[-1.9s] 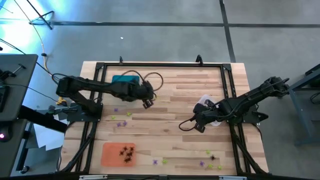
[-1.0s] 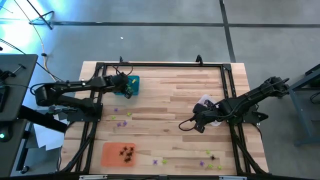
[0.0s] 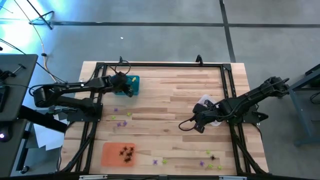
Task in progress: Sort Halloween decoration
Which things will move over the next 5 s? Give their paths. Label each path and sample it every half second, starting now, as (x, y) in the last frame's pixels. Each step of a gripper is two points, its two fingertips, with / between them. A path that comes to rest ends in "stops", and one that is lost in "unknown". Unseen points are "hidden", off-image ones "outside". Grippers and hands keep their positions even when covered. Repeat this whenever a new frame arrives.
purple toy spider: (116, 109) hidden hidden hidden hidden hidden hidden hidden hidden (151, 114) (160, 117)
robot's left gripper: (128, 86)/(131, 88) (127, 92)/(130, 94) (120, 114)/(123, 116) (113, 114)/(118, 117) (113, 111)/(118, 113) (115, 109)/(120, 111) (117, 110)/(119, 110) (118, 110)/(118, 110) (126, 108)/(126, 108) (152, 114)/(152, 114) (160, 118)/(160, 118)

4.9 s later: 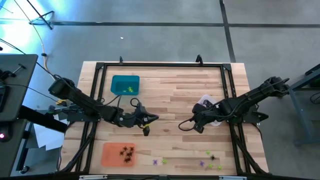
purple toy spider: (158, 116) (165, 118) (168, 116) (169, 114) (170, 113) (169, 112) (169, 111) (169, 110) (169, 110) (169, 110) (183, 102)
robot's left gripper: (158, 117)/(158, 117) (164, 119)/(164, 119) (168, 116)/(168, 116) (169, 113)/(169, 113) (169, 113)/(169, 113) (169, 113)/(169, 113) (169, 111)/(169, 111) (170, 110)/(170, 110) (170, 110)/(170, 110) (170, 109)/(171, 112) (170, 109)/(171, 113)
robot's right gripper: (193, 119)/(195, 115) (185, 115)/(187, 111) (180, 113)/(182, 109) (180, 111)/(183, 108) (173, 113)/(174, 109) (169, 112)/(171, 108) (167, 113)/(168, 108) (167, 112)/(168, 108) (168, 110)/(168, 110) (168, 110)/(168, 110) (183, 101)/(183, 101)

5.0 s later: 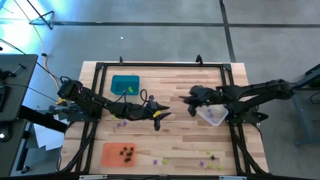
purple toy spider: (183, 102) hidden (199, 105) hidden (202, 105) stops
robot's right gripper: (183, 101)/(183, 101) (213, 108)/(213, 108) (210, 111)/(212, 109) (201, 121)/(203, 118) (208, 154)/(211, 152) (211, 158)/(214, 155) (212, 158)/(215, 156) (213, 158)/(215, 156) (214, 156)/(214, 156) (211, 149)/(211, 149) (192, 124)/(192, 124)

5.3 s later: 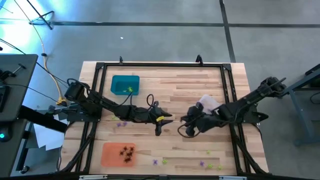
black toy spider: (181, 120) (176, 115) (175, 114) (173, 113) (172, 113) (172, 114) (173, 114) (173, 116) (173, 114) stops
robot's left gripper: (172, 116)/(173, 121) (173, 115)/(174, 119) (174, 112)/(174, 116) (174, 110)/(175, 115) (174, 109)/(175, 113) (175, 111)/(175, 116) (178, 110)/(178, 115) (177, 113)/(177, 115) stops
robot's right gripper: (181, 118)/(181, 118) (176, 113)/(176, 113) (175, 113)/(175, 113) (172, 111)/(172, 111) (171, 112)/(171, 112) stops

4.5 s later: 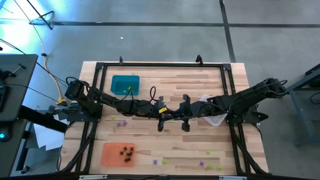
robot's left gripper: (177, 115)/(177, 116) (176, 115)/(177, 116) (175, 115)/(175, 116) (173, 118)/(173, 118) (144, 131)/(144, 131) (135, 144)/(135, 144) (122, 141)/(122, 141) (119, 150)/(119, 150) (118, 154)/(121, 157) (130, 147)/(133, 151) (147, 145)/(148, 150)
robot's right gripper: (172, 115)/(172, 115) (171, 114)/(171, 113) (170, 111)/(170, 110) (170, 109)/(170, 106) stops

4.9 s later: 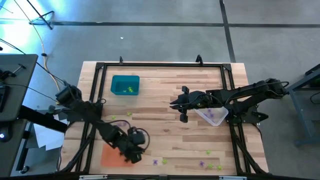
robot's left gripper: (144, 144)/(145, 149) (151, 151)/(152, 157) (156, 157)/(155, 163) (155, 160)/(154, 166) (155, 159)/(154, 162) (154, 159)/(154, 159) (156, 159)/(156, 159) (158, 161)/(158, 166) (159, 160)/(159, 165) (157, 156)/(156, 161) (157, 157)/(157, 157)

